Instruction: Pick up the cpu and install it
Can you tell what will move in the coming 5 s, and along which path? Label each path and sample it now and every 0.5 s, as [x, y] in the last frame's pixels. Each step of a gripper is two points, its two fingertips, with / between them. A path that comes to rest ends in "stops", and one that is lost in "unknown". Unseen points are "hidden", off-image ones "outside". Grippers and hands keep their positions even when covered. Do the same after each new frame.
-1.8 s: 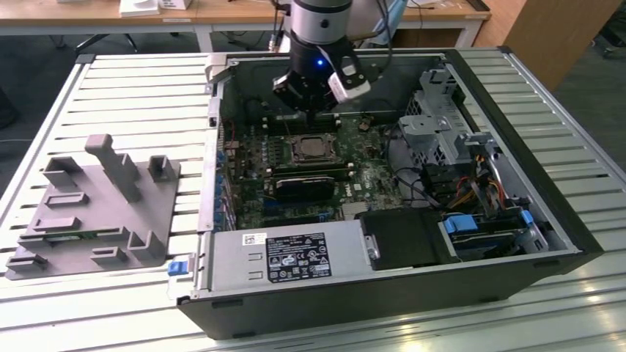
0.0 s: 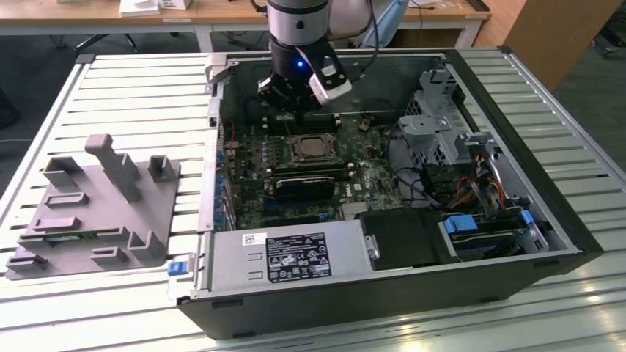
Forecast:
gripper: [298, 132]/[298, 132] [291, 132]/[291, 133] [285, 133]/[285, 133] [282, 133]/[282, 133] [279, 133]/[279, 133] [277, 133]/[277, 133] [275, 133]/[275, 133] [275, 130]/[275, 130] stops

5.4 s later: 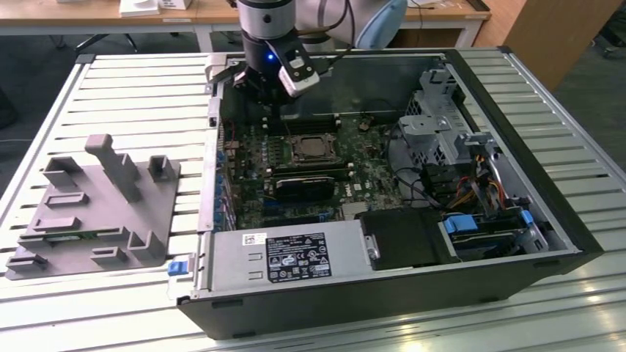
thin metal CPU socket lever: [288, 130] [289, 129] [290, 128] [291, 127] [294, 126] [301, 127] [308, 128] stops
gripper: [278, 125]/[278, 125] [282, 124]/[282, 124] [286, 124]/[286, 124] [289, 124]/[288, 124] [292, 124]/[291, 124] stops

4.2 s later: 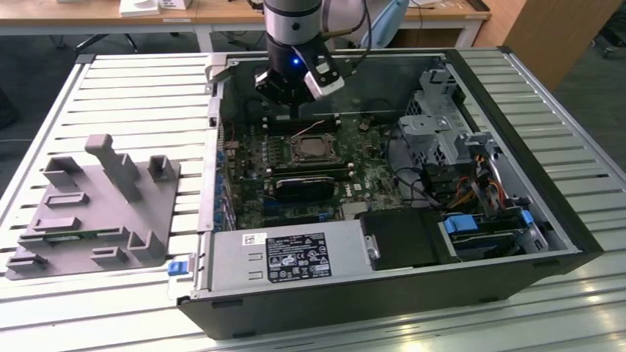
gripper: [294, 122]/[294, 122] [295, 122]/[294, 122] [295, 122]/[295, 122] [297, 122]/[297, 122] [300, 123]/[300, 123] [300, 126]/[300, 126] [303, 127]/[302, 127] [306, 128]/[305, 128] stops

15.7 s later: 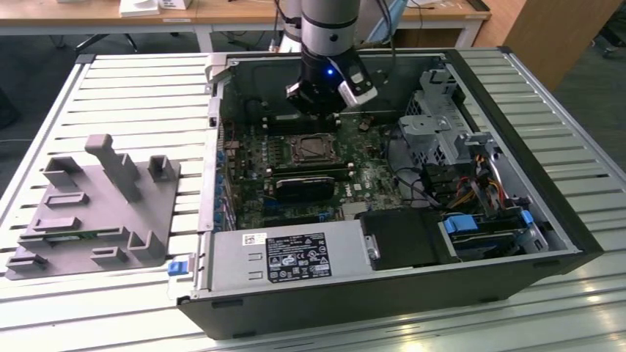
gripper: [320, 131]/[320, 131] [321, 134]/[321, 134] [322, 140]/[322, 140] [323, 144]/[322, 144] [323, 146]/[322, 146] [324, 151]/[323, 151] [325, 156]/[324, 156] [324, 159]/[324, 159] [316, 161]/[315, 161] [309, 163]/[309, 163] [308, 166]/[308, 166]

